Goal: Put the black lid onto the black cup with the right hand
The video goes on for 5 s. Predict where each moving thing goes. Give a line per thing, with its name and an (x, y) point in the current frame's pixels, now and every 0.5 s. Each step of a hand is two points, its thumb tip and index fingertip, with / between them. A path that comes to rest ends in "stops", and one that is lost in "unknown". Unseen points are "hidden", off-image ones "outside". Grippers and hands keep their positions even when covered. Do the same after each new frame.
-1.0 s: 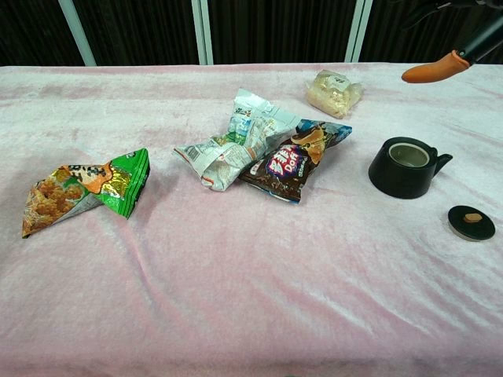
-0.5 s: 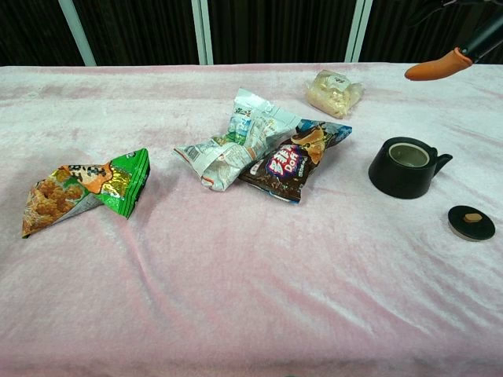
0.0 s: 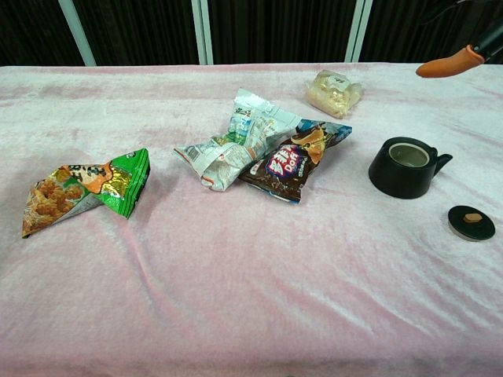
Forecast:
black lid with wooden knob: (471, 223) (471, 223) (471, 223) (471, 223) (471, 223) (471, 223) (471, 223) (471, 223) (470, 223) (466, 221) (467, 197)
right robot hand: (417, 72)/(419, 23) (468, 90)/(467, 38) outside (501, 196)/(496, 163) (494, 215)/(474, 186) (487, 221)/(476, 200) (480, 225)/(472, 205) (477, 225)/(474, 210) (475, 224)/(474, 212) (470, 220)/(468, 210) (472, 196)/(469, 186)

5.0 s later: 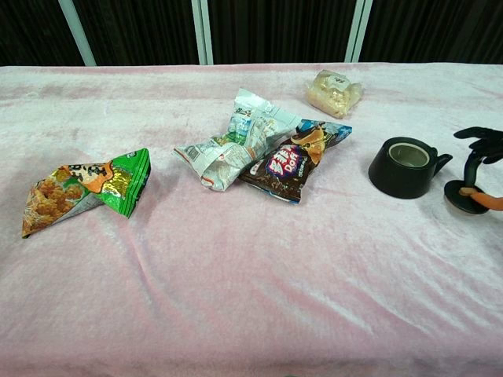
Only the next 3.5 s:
black lid with wooden knob: (467, 197) (471, 145) (437, 125) (413, 134) (413, 145) (412, 150) (413, 154) (414, 154)
right robot hand: (472, 196)/(469, 186) (477, 141)/(475, 132) (442, 120)/(439, 111) (417, 129)/(414, 122) (416, 140)/(414, 133) (416, 145)/(414, 138) (417, 151)/(414, 143) (443, 128)/(431, 85)

